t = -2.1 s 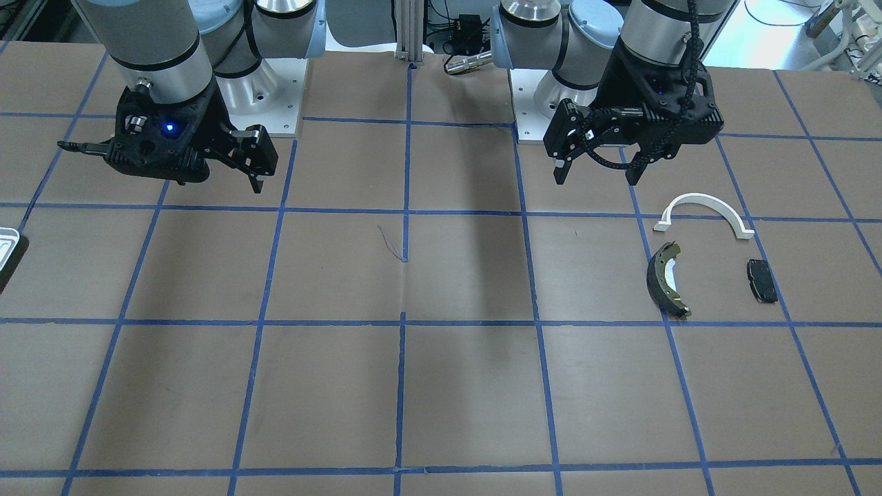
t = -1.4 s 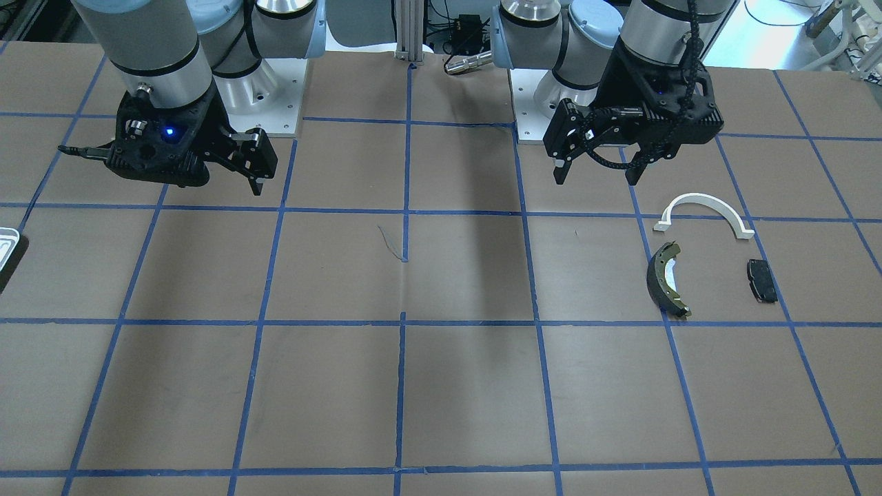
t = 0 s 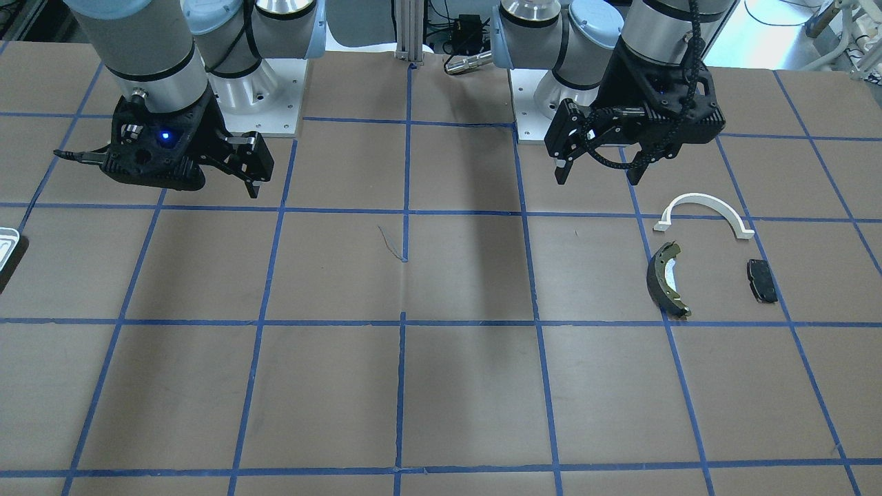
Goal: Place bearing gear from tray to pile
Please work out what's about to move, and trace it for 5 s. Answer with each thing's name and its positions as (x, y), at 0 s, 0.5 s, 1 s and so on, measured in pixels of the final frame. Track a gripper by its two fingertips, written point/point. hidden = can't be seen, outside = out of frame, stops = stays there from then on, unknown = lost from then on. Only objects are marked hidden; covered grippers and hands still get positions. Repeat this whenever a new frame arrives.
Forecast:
robot's right gripper: (252, 192)/(184, 185) (209, 204)/(140, 196) (86, 237)/(21, 225) outside outside outside outside outside outside outside outside

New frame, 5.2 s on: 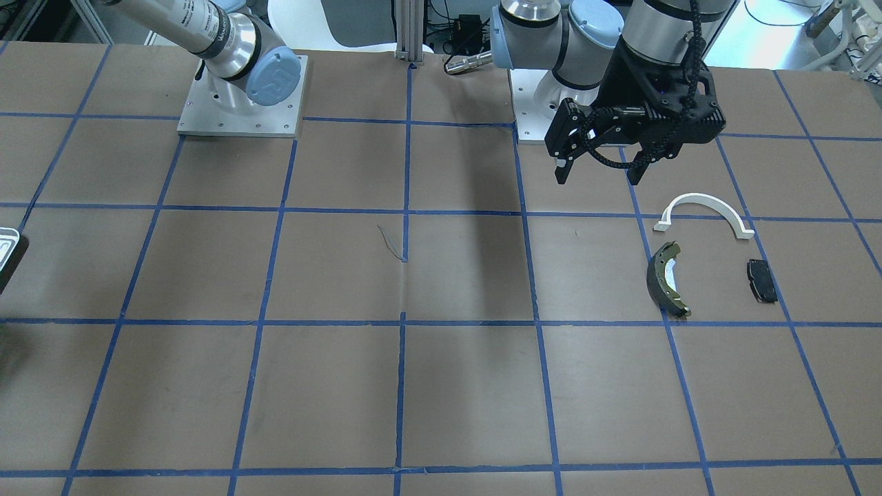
robot's left gripper: (627, 182)/(562, 181) (627, 182)/(562, 181) (627, 182)/(562, 181) (627, 182)/(562, 181) (627, 182)/(562, 181) (627, 182)/(561, 180) (626, 182)/(561, 180) (624, 183)/(559, 181) (600, 197)/(540, 196) (528, 223)/(478, 223) (474, 254)/(427, 256)
robot's right gripper: outside outside outside outside (68, 308)/(52, 307) (277, 289)/(263, 289) (404, 277)/(392, 278) (432, 281)/(410, 283) (398, 292)/(345, 296) (231, 299)/(172, 301) (69, 279)/(5, 286)

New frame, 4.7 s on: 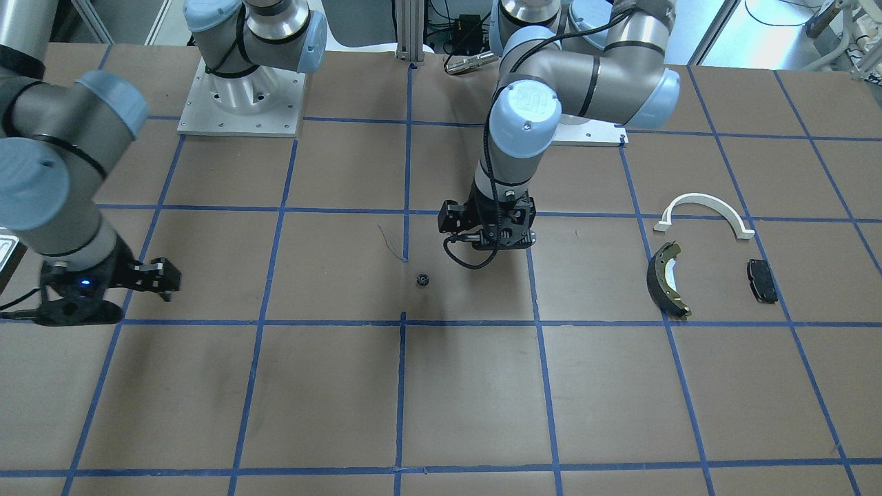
robot's left gripper: (503, 236)/(455, 238) (464, 261)/(418, 263) (449, 272)/(403, 273) (445, 276)/(402, 278) (435, 280)/(413, 281) (431, 280)/(419, 281) (494, 283)/(481, 284) (612, 279)/(598, 281) (702, 277)/(689, 277) (718, 282)/(706, 281) (722, 281)/(711, 281)
robot's right gripper: (168, 296)/(106, 299) (24, 269)/outside outside outside outside outside outside outside outside outside (59, 292)/(43, 296)

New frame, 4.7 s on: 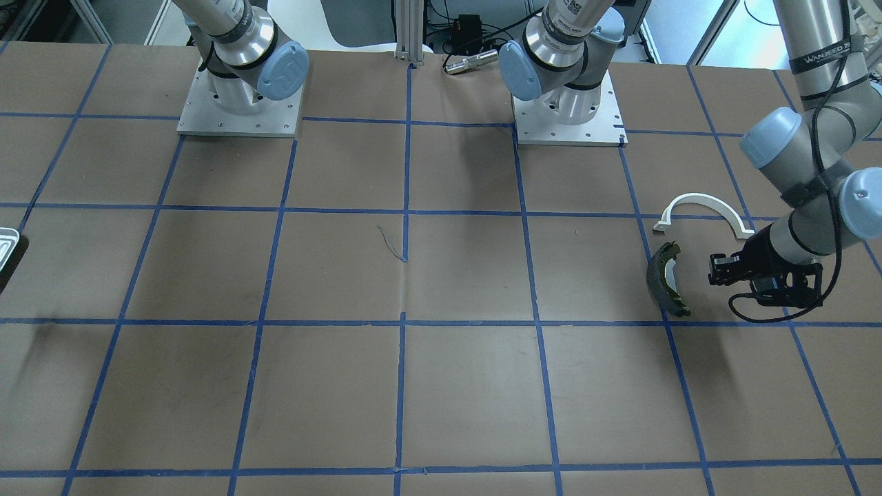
robot's left gripper: (720, 281)/(708, 281) (722, 281)/(710, 281) (739, 279)/(697, 278) (712, 275)/(665, 273) (700, 272)/(653, 271) (684, 271)/(637, 273) (594, 274)/(544, 275) (479, 266)/(430, 264) (444, 266)/(397, 266) (439, 274)/(395, 275) (425, 274)/(409, 274)
robot's right gripper: outside (119, 295)/(104, 297) (305, 274)/(292, 274) (411, 251)/(399, 250) (427, 259)/(414, 258) (407, 273)/(358, 272) (340, 246)/(282, 244) (285, 188)/(217, 181) (248, 175)/(177, 170) (243, 167)/(170, 166) (242, 150)/(167, 155)

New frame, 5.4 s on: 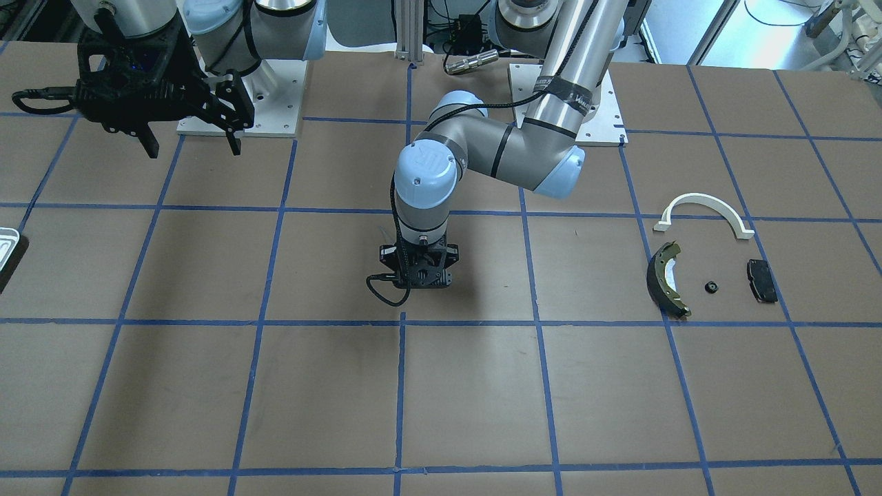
robot's left gripper: (423, 275)/(411, 276) (476, 284)/(463, 283) (597, 273)/(583, 272) (697, 271)/(684, 270) (749, 289)/(738, 286) (750, 293)/(738, 290) (770, 294)/(725, 283) (733, 282)/(682, 274) (668, 243)/(607, 240) (626, 205)/(556, 199) (614, 187)/(548, 184)

